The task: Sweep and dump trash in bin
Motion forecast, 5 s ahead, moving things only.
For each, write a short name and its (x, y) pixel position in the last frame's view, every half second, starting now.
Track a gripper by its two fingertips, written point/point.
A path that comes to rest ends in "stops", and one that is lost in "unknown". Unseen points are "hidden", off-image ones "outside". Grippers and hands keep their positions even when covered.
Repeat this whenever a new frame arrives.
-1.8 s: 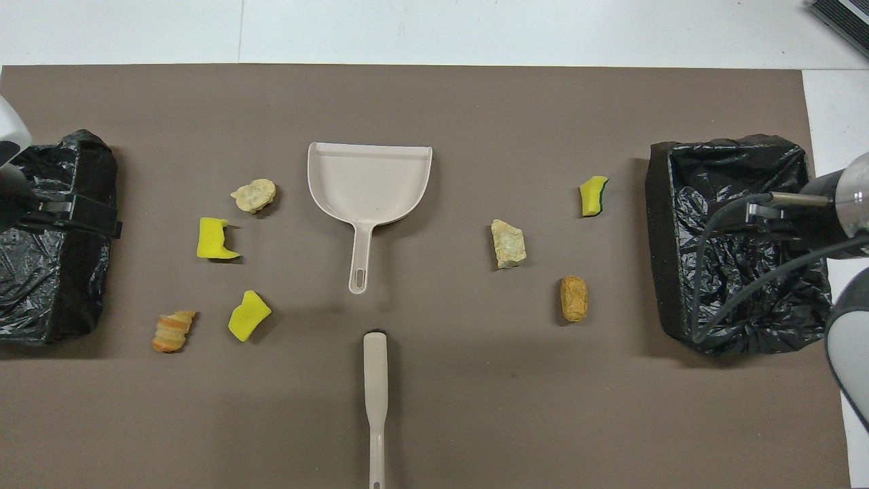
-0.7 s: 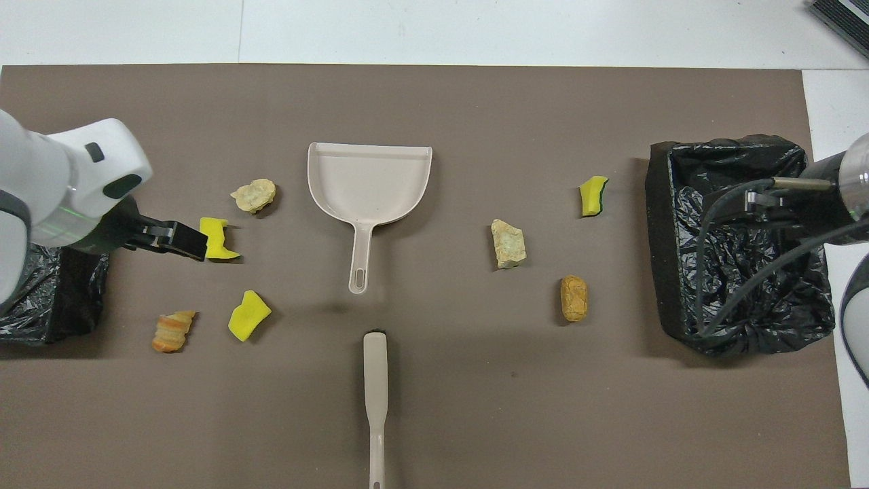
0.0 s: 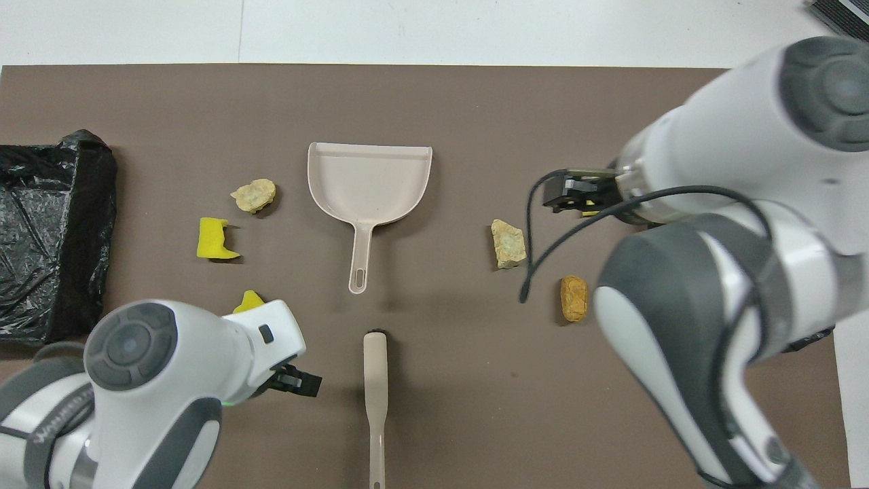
beige dustpan: (368, 190) (368, 190) (368, 190) (368, 190) (368, 191) (368, 169) (377, 156) (393, 178) (393, 202) (376, 225) (365, 227)
beige hand brush: (376, 407) (376, 407) (376, 407) (376, 407) (376, 405) (344, 391) (283, 345) (198, 261) (173, 213) (219, 208) (269, 225)
pale striped pastry piece: (254, 196) (254, 196) (254, 196) (254, 196) (254, 196) (254, 196) (254, 196) (254, 196) (254, 196) (264, 197) (303, 203)
notched yellow sponge piece: (215, 239) (215, 239) (215, 239) (215, 239) (215, 239) (215, 239) (215, 239) (215, 239) (215, 239) (225, 244) (235, 250)
robot's left gripper: (305, 377)/(250, 361) (360, 433)/(309, 419) (397, 453)/(346, 443) (396, 453)/(361, 450) (381, 445)/(367, 445) (364, 437)/(349, 437) (294, 381)/(278, 384) (188, 299)/(173, 301) (164, 243)/(150, 242) (216, 245)/(203, 242) (281, 265)/(268, 263)
robot's right gripper: (626, 213)/(559, 206) (460, 233)/(401, 230) (393, 245)/(341, 246) (384, 249)/(339, 251) (380, 253)/(351, 255) (377, 240)/(360, 242) (430, 209)/(414, 219) (463, 213)/(453, 228) (474, 208)/(472, 225) (443, 209)/(444, 226) (432, 212)/(433, 228)

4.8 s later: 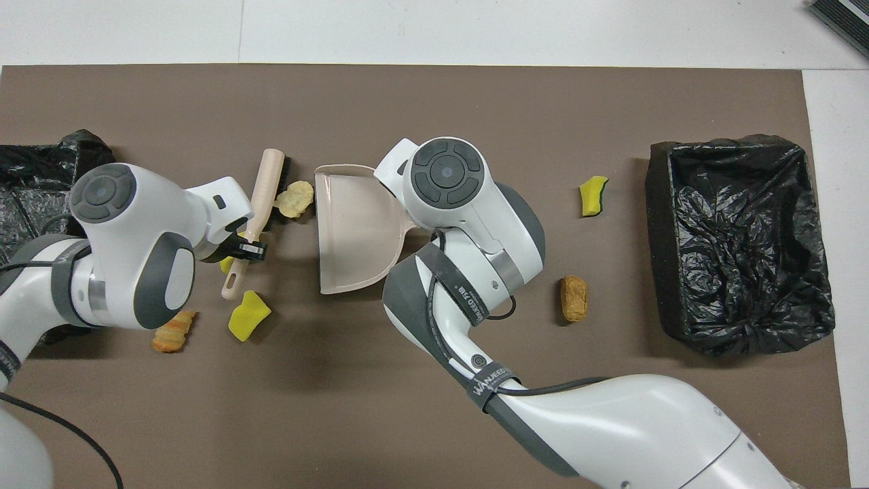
beige dustpan: (365, 227) (365, 228) (368, 226) (365, 229) (357, 244) (349, 260) (346, 261) (346, 261) (347, 253) (351, 241) (353, 239)
beige hand brush: (258, 217) (292, 240) (294, 264) (214, 313) (172, 357) (171, 373) (223, 327) (290, 295) (281, 271) (222, 245) (281, 258)
pale striped pastry piece: (293, 198) (324, 213) (343, 220) (339, 223) (331, 238) (324, 252) (322, 253) (337, 247) (365, 239) (370, 229) (373, 227)
notched yellow sponge piece: (235, 250) hidden hidden (236, 249) (236, 249) (237, 247) (247, 236) (269, 209) (269, 209) (269, 209) (313, 224)
yellow sponge wedge: (248, 315) (248, 315) (248, 315) (248, 315) (248, 315) (248, 315) (261, 306) (320, 280) (344, 269) (338, 258) (347, 260)
orange croissant piece: (172, 330) hidden hidden hidden hidden (182, 319) (232, 274) (308, 238) (341, 228) (343, 216) (348, 216)
robot's left gripper: (253, 253)/(240, 250) (305, 286)/(291, 284) (309, 295)/(294, 296) (242, 328)/(227, 336) (185, 396)/(170, 407) (195, 407)/(181, 417) (250, 353)/(236, 360) (313, 330)/(300, 333) (309, 316)/(295, 317) (218, 279)/(203, 280) (286, 295)/(272, 293)
robot's right gripper: (434, 210)/(435, 227) (435, 212)/(436, 229) (438, 210)/(439, 226) (434, 213)/(435, 229) (425, 233)/(426, 249) (415, 243)/(416, 259) (414, 244)/(415, 260) (413, 244)/(414, 261) (414, 243)/(415, 260) (420, 230)/(420, 246) (421, 232)/(420, 248)

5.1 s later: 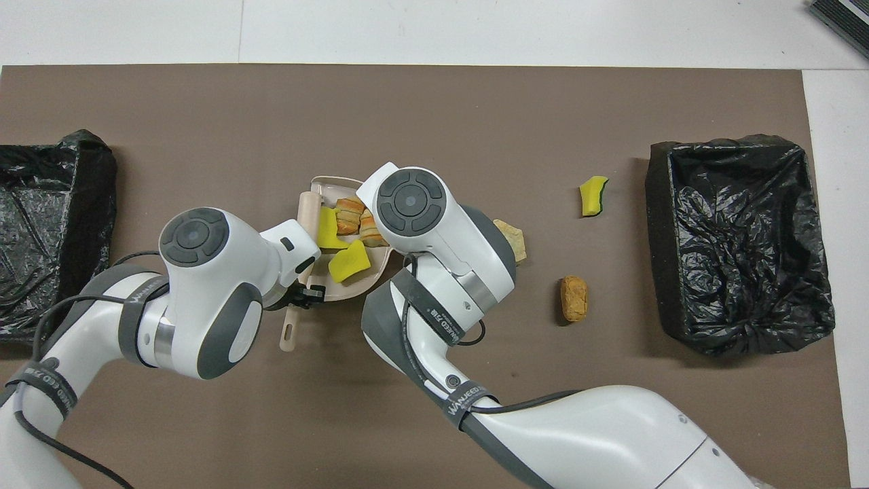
beige dustpan: (353, 239) (364, 228) (457, 188) (634, 195) (760, 206) (797, 211) (807, 215) (790, 210) (672, 183) (531, 132) (432, 126)
beige hand brush: (303, 264) (258, 250) (250, 289) (312, 345) (344, 373) stops
pale striped pastry piece: (373, 227) (385, 215) (477, 172) (649, 177) (771, 187) (798, 193) (752, 200) hidden hidden hidden (725, 215)
notched yellow sponge piece: (327, 228) (333, 216) (422, 181) (597, 194) (718, 208) (730, 215) (701, 238) (694, 258) (694, 258) hidden (694, 258)
yellow sponge wedge: (349, 262) (366, 251) (465, 215) (641, 225) (765, 237) (790, 242) (751, 254) (725, 268) stops
orange croissant piece: (349, 216) (360, 201) (446, 161) (616, 168) (736, 178) (759, 186) (716, 190) (686, 194) (686, 194) hidden (686, 194)
robot's left gripper: (306, 301)/(292, 300) (267, 288)/(253, 288) (259, 325)/(244, 327) (332, 385)/(317, 387) (360, 408)/(343, 410) (326, 342)/(274, 351) (238, 282)/(181, 285) (157, 250)/(90, 245) (145, 237)/(74, 232) (138, 233)/(68, 233) (149, 233)/(79, 233)
robot's right gripper: (421, 232)/(421, 248) (433, 220)/(432, 237) (537, 174)/(538, 192) (721, 169)/(725, 187) outside outside outside outside (783, 187)/(776, 209) (602, 178)/(586, 193) (460, 191)/(443, 197)

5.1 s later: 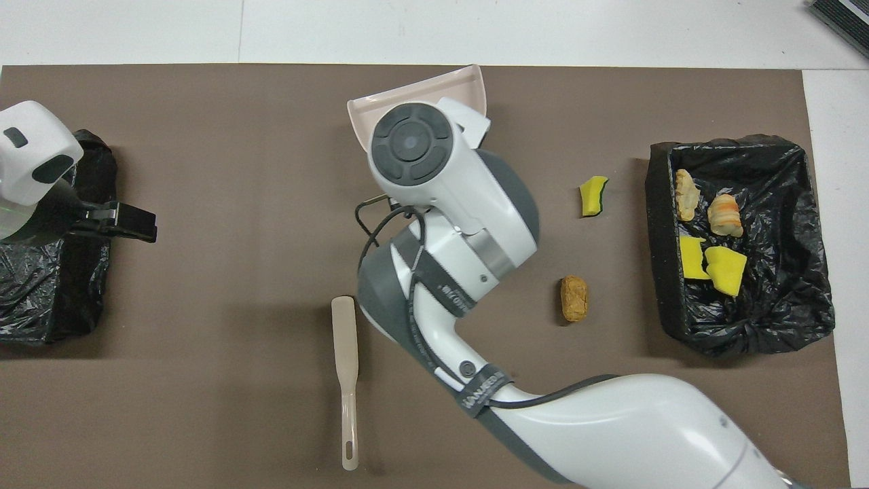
beige dustpan: (422, 126) (350, 172) (340, 184) (339, 189) (339, 190) (339, 190) (339, 190) (332, 183) (271, 152) (233, 146) (221, 164)
robot's left gripper: (149, 233)/(80, 233) (151, 233)/(82, 233) (151, 230)/(82, 230) (159, 214)/(92, 214) (260, 197)/(205, 195) (358, 250)/(310, 247) (353, 256)/(316, 256) (341, 253)/(325, 254) (254, 216)/(237, 215) (183, 213)/(168, 204) (153, 217)/(141, 204)
robot's right gripper: (447, 196)/(430, 201) (360, 242)/(343, 243) (346, 250)/(329, 250) (354, 235)/(322, 235) (474, 182)/(414, 170) (611, 223)/(547, 208) (649, 249)/(584, 239) (577, 282)/(514, 277) (454, 349)/(394, 350) (376, 402)/(321, 406) (364, 415)/(326, 420)

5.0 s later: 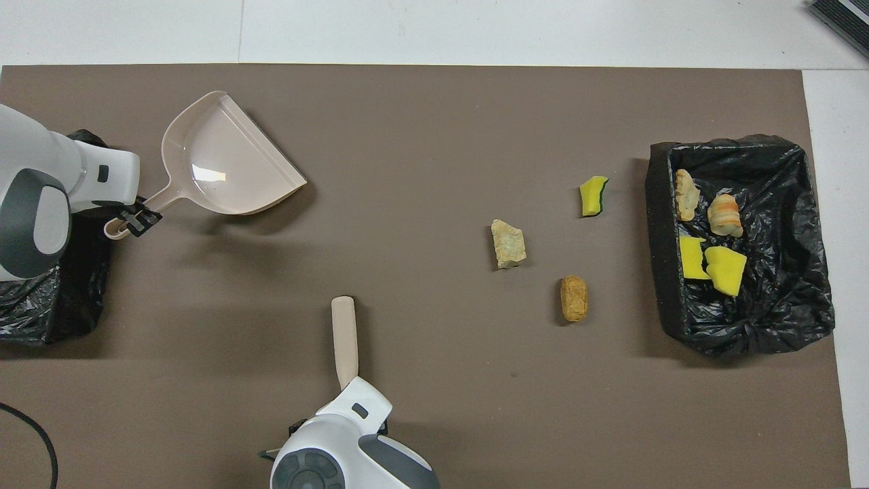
beige dustpan: (220, 163) (236, 176) (270, 193) (343, 220) (384, 246) (404, 263) (408, 268) (405, 270) (406, 272) (410, 280) (410, 290)
beige hand brush: (346, 375) (387, 347) (449, 302) (556, 225) (626, 190) (595, 215) (502, 253) (497, 260) (592, 288) (591, 310) (504, 303)
pale bread chunk: (508, 243) (508, 243) (508, 243) (508, 243) (508, 243) (508, 243) (460, 280) (434, 302) (434, 307) (439, 316) (436, 324)
yellow-green sponge piece: (592, 196) (592, 196) (592, 196) (592, 196) (592, 196) (562, 207) (474, 251) (423, 257) (423, 258) (428, 264) (426, 273)
brown nugget: (574, 299) (574, 299) (574, 299) hidden (574, 299) hidden hidden hidden (574, 299) (562, 298) (480, 290)
robot's left gripper: (153, 217)/(142, 204) (153, 217)/(143, 203) (173, 218)/(168, 201) (269, 242)/(266, 226) (304, 265)/(301, 248) (328, 294)/(324, 278) (330, 299)/(326, 282) (328, 300)/(324, 284) (327, 301)/(324, 284) (331, 306)/(328, 289) (334, 318)/(330, 302)
robot's right gripper: (365, 416)/(325, 420) (360, 410)/(346, 412) (450, 348)/(434, 346) (569, 268)/(553, 269) (651, 222)/(636, 226) (623, 247)/(609, 251) (512, 292)/(499, 296) (509, 301)/(494, 304) (606, 334)/(590, 333) (612, 358)/(597, 357) (510, 346)/(496, 346)

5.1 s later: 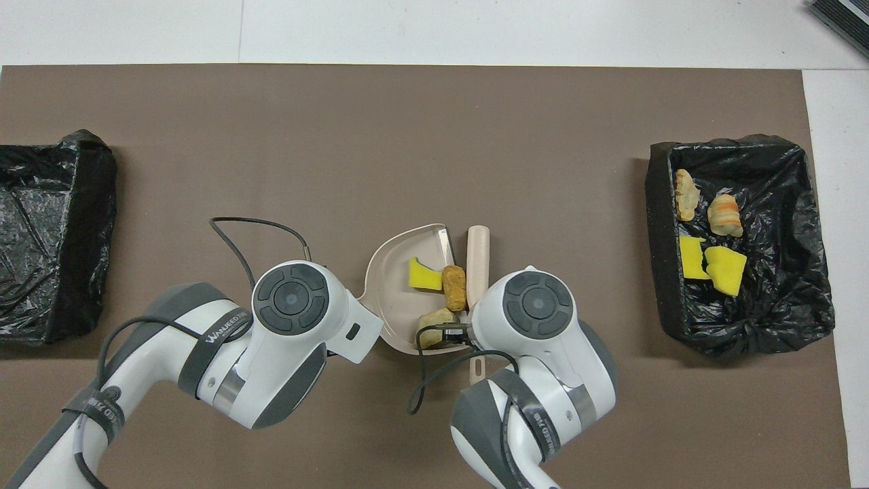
beige dustpan: (410, 292) (402, 289) (365, 257) (304, 223) (200, 200) (72, 235) (28, 238) hidden hidden hidden (4, 228)
beige hand brush: (478, 299) (439, 291) (441, 290) (440, 297) (409, 346) (385, 399) (389, 399) stops
pale bread chunk: (434, 326) (417, 315) (377, 290) (312, 258) (207, 236) (82, 272) hidden hidden (19, 288) stops
yellow-green sponge piece: (425, 276) (386, 272) (346, 243) (281, 208) (179, 184) (62, 211) hidden hidden hidden hidden hidden
brown nugget: (455, 288) (415, 272) (377, 243) (312, 207) (212, 182) (95, 215) hidden (0, 221) (35, 229) (46, 232) hidden
robot's left gripper: (333, 320)/(330, 303) (328, 316)/(325, 300) (293, 286)/(289, 270) (212, 251)/(209, 234) (101, 223)/(100, 205) outside outside outside outside outside outside
robot's right gripper: (486, 340)/(472, 340) (446, 333)/(432, 333) (451, 333)/(436, 333) (453, 338)/(437, 339) (418, 394)/(402, 395) (392, 445)/(377, 446) (395, 449)/(380, 449) (414, 436)/(368, 435) (502, 364)/(440, 357) (642, 290)/(571, 281) (711, 258)/(636, 252)

